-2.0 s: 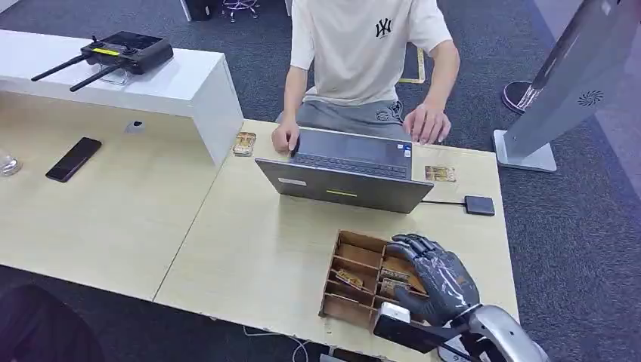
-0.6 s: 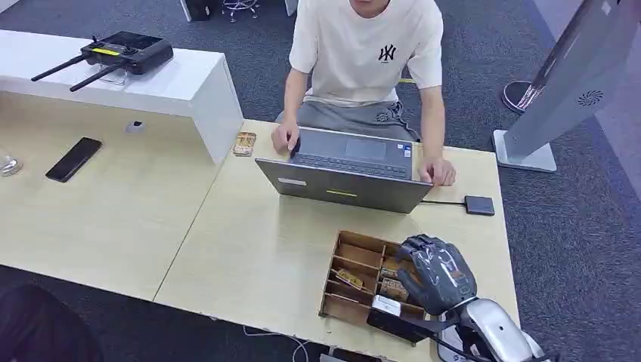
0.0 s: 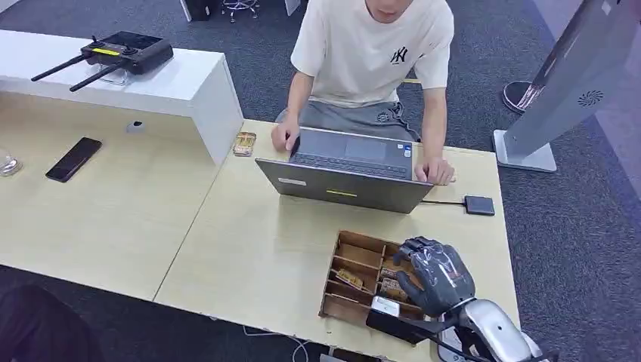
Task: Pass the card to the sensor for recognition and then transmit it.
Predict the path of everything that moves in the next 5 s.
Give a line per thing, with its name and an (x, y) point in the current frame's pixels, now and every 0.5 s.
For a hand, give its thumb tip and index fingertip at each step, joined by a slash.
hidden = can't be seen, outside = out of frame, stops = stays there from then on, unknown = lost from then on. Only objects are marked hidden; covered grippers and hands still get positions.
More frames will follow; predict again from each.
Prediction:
robot hand: (397, 274)/(394, 260) (395, 279)/(391, 266) (394, 280)/(392, 273) (394, 280)/(392, 274) (394, 281)/(392, 275) (394, 282)/(392, 276) (395, 282)/(393, 276) (395, 276)/(394, 269) (389, 277)/(387, 268) (381, 280)/(377, 270) (369, 281)/(364, 264)

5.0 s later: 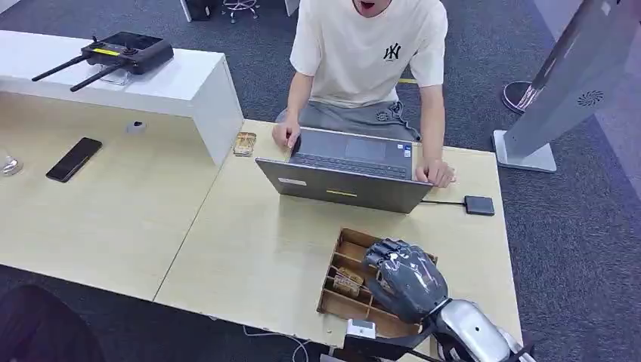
robot hand: (369, 281)/(364, 264) (361, 292)/(351, 267) (360, 297)/(343, 261) (358, 292)/(348, 269) (359, 288)/(350, 269) (359, 288)/(351, 274) (358, 290)/(352, 279) (358, 288)/(353, 278) (359, 289)/(351, 271) stops
human hand on the right: (419, 178)/(430, 184) (423, 179)/(434, 185) (419, 180)/(432, 194) (419, 181)/(431, 195) (419, 182)/(429, 196) (419, 182)/(429, 198) (419, 182)/(429, 198) (419, 182)/(429, 198) (419, 182)/(428, 198) (419, 183)/(426, 200) (419, 183)/(424, 202)

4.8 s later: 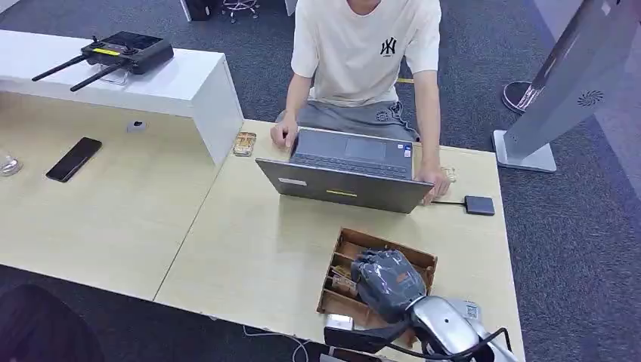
yellow card packet: (349, 276) (349, 275) (349, 275) (349, 275) (349, 274) (351, 271) (353, 267) (353, 264) (354, 260) (350, 244) (339, 210)
robot hand: (358, 285)/(353, 276) (354, 288)/(345, 272) (351, 289)/(335, 270) (349, 287)/(336, 273) (349, 284)/(340, 271) (350, 280)/(344, 267) (351, 275)/(348, 264) (355, 268)/(349, 258) (358, 260)/(350, 252) (358, 241)/(348, 235) (353, 206)/(340, 201)

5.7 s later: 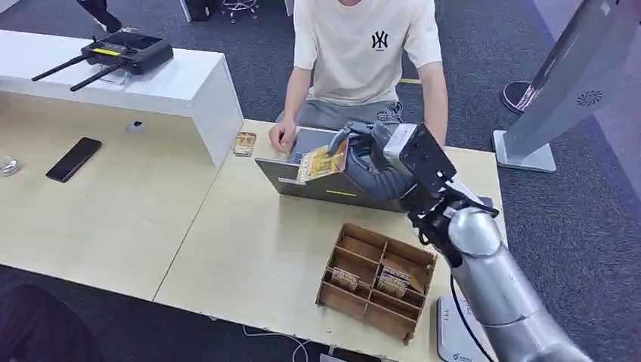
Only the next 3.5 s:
yellow card packet: (322, 162) (325, 135) (327, 107) (343, 106) (403, 147) (440, 171) stops
robot hand: (345, 157)/(330, 153) (345, 130)/(332, 125) (345, 103)/(335, 97) (340, 113)/(345, 91) (336, 144)/(358, 93) (348, 177)/(375, 115) (389, 203)/(397, 153) (419, 208)/(410, 166)
human hand on the left: (285, 148)/(279, 151) (285, 148)/(279, 151) (285, 148)/(279, 151) (285, 148)/(279, 151) (285, 147)/(279, 150) (304, 135)/(297, 140) (347, 123)/(341, 133) (368, 131)/(367, 144)
human hand on the right: (420, 183)/(426, 200) (371, 139)/(365, 143) (322, 95)/(304, 86) (338, 105)/(332, 98) (403, 148)/(408, 147) (442, 173)/(453, 177) stops

